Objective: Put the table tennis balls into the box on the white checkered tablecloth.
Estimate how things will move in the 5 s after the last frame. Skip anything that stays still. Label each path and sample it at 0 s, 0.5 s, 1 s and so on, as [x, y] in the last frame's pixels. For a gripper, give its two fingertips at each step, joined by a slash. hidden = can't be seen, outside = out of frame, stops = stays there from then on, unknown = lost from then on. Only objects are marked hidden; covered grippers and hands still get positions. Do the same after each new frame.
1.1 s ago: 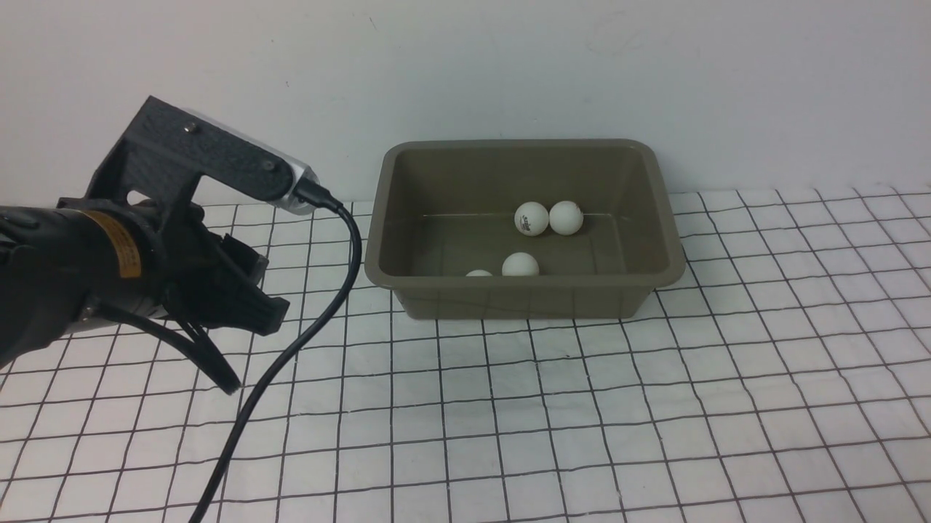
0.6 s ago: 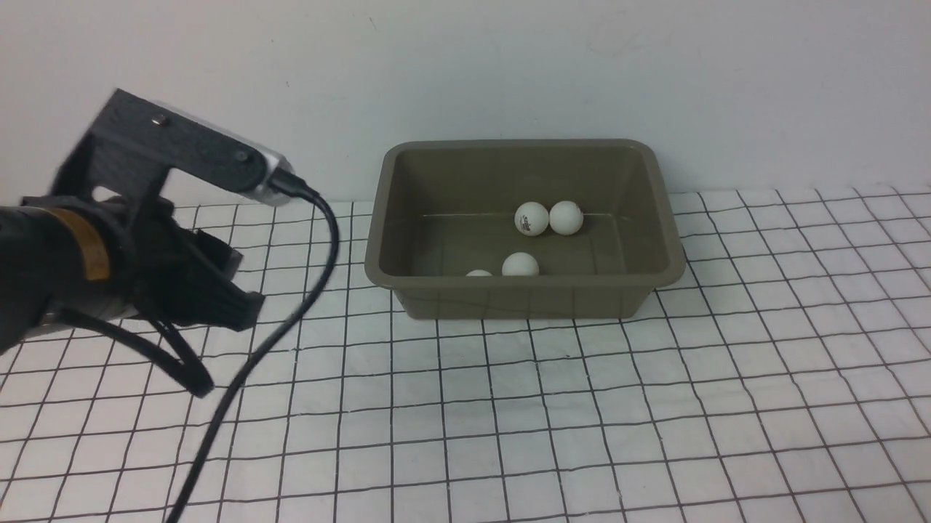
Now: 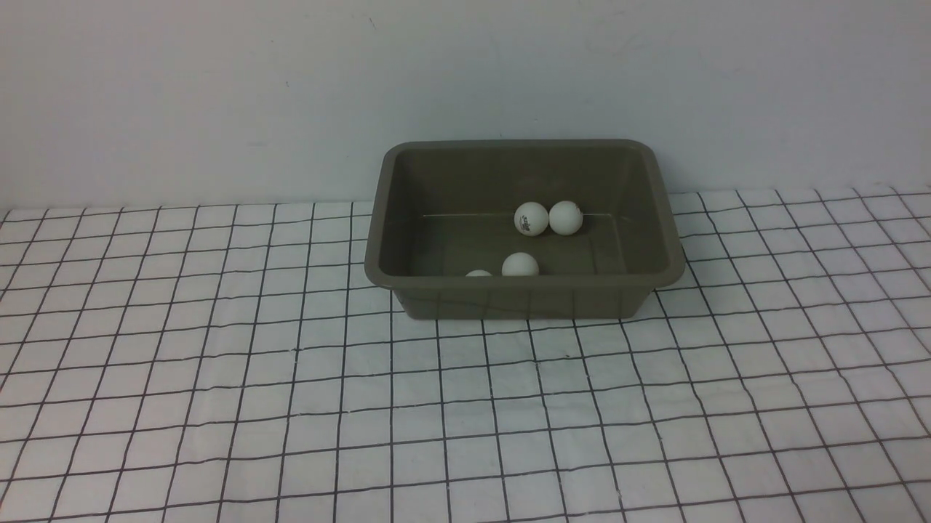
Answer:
robot's left gripper: outside outside/[22, 491] outside/[13, 494] outside/[13, 505] outside outside outside outside outside stops

